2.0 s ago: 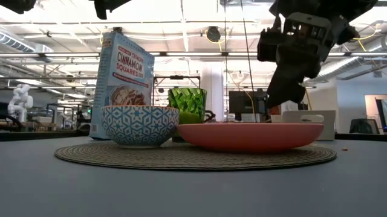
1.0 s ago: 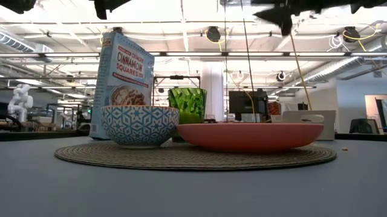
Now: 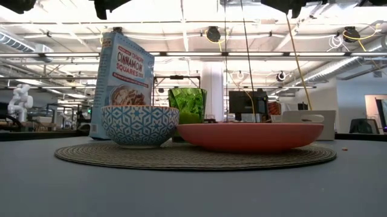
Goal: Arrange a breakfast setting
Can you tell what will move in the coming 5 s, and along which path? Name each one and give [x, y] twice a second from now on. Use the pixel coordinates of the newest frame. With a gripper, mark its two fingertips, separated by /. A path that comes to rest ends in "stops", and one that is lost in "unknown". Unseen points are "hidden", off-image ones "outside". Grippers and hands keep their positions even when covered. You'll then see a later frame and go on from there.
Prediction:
robot's left gripper: outside outside outside outside outside outside outside outside outside outside [144, 0]/outside
robot's right gripper: outside/[262, 2] [263, 24]/[269, 28] [277, 73]/[286, 72] [276, 81]/[285, 78] [278, 85]/[290, 81] [291, 98]/[301, 93] [297, 101]/[309, 97] [297, 109]/[308, 104] [297, 111]/[312, 106] [296, 110]/[319, 107] [290, 120]/[315, 121]

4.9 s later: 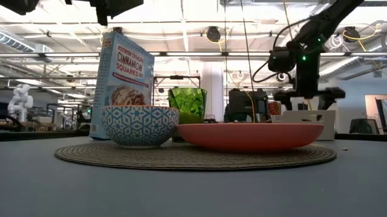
red apple: hidden hidden hidden hidden [306, 118] [296, 103] [283, 88] [274, 75] [272, 62] [269, 49] [261, 39]
robot's left gripper: [144, 0]/outside [144, 1]/outside [144, 1]/outside [144, 1]/outside [144, 1]/outside [144, 1]/outside [144, 1]/outside [144, 0]/outside [154, 4]/outside [161, 8]/outside outside
robot's right gripper: [293, 118]/[318, 117] [296, 126]/[321, 128] [297, 126]/[320, 128] [299, 126]/[318, 128] [295, 118]/[313, 121] [289, 101]/[305, 107] [275, 84]/[288, 94] [266, 66]/[277, 81] [268, 49]/[278, 66] [267, 32]/[276, 50] [259, 24]/[269, 42]

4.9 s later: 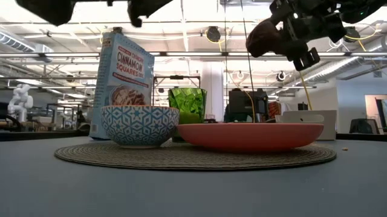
red apple: [262, 40] [256, 36] [254, 33] [252, 30] stops
robot's left gripper: outside outside [227, 25]/[249, 17] [234, 30]/[254, 23] [238, 34]/[255, 27] [237, 38]/[253, 31] [237, 38]/[253, 32] [239, 37]/[250, 33] stops
robot's right gripper: [261, 24]/[269, 43] [253, 20]/[266, 35] [248, 16]/[262, 29] [247, 16]/[261, 26] stops

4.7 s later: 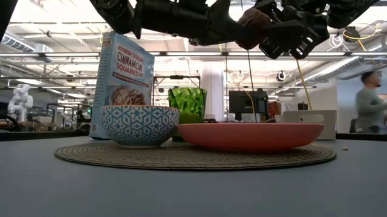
red apple: [253, 28] [253, 29] [252, 29] [252, 30] [252, 30] [251, 29] [248, 30] [248, 36] [249, 40] stops
robot's left gripper: [240, 36]/[249, 33] [240, 36]/[249, 33] [239, 37]/[249, 34] [239, 37]/[249, 34] [239, 36]/[249, 33] [238, 37]/[248, 33] [233, 32]/[244, 27] [232, 34]/[243, 27] [233, 41]/[244, 31] [232, 44]/[243, 29] [232, 44]/[243, 29]
robot's right gripper: [246, 13]/[261, 26] [246, 13]/[261, 27] [246, 14]/[259, 29] [246, 13]/[259, 30] [244, 11]/[258, 33] [251, 3]/[257, 35] [251, 10]/[251, 43] [256, 23]/[256, 55] [256, 30]/[254, 60] [259, 31]/[252, 58] [274, 15]/[254, 41]

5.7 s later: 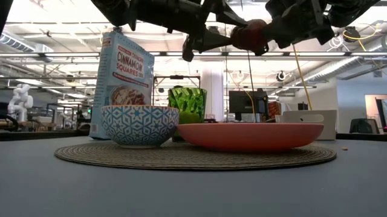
red apple: [250, 35] [250, 35] [250, 35] [249, 36] [249, 38] [249, 44] [248, 64] [245, 93] [253, 108] [253, 106] [246, 112]
robot's left gripper: [234, 40]/[244, 23] [234, 40]/[244, 23] [234, 40]/[244, 23] [231, 44]/[242, 27] [233, 45]/[248, 21] [210, 47]/[223, 24] [183, 38]/[191, 18] stops
robot's right gripper: [260, 27]/[242, 41] [257, 28]/[244, 39] [257, 28]/[244, 39] [256, 29]/[244, 40] [256, 29]/[244, 42] [256, 38]/[247, 53] [251, 46]/[249, 59] [244, 84]/[248, 95] [251, 108]/[255, 117] [254, 94]/[257, 99] [247, 107]/[249, 111]

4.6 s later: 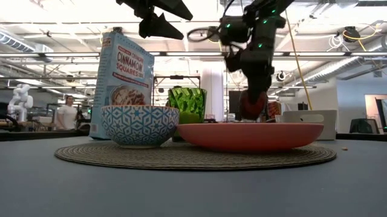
red apple: [253, 105] [244, 113] [243, 118] [243, 122] stops
robot's left gripper: [183, 38]/[190, 20] [183, 38]/[190, 20] [183, 38]/[190, 20] [183, 38]/[190, 20] [183, 38]/[190, 20] [183, 38]/[190, 20] [183, 38]/[190, 20] [183, 38]/[190, 20] [183, 38]/[190, 20] [183, 38]/[191, 20] [174, 20]/outside
robot's right gripper: [254, 99]/[257, 103] [247, 110]/[249, 113] [245, 118]/[248, 121] [249, 122]/[251, 124] [247, 123]/[249, 125] [249, 124]/[250, 126] [248, 123]/[250, 126] [247, 123]/[250, 126] [248, 122]/[251, 125] [244, 93]/[247, 101] [243, 57]/[246, 70]

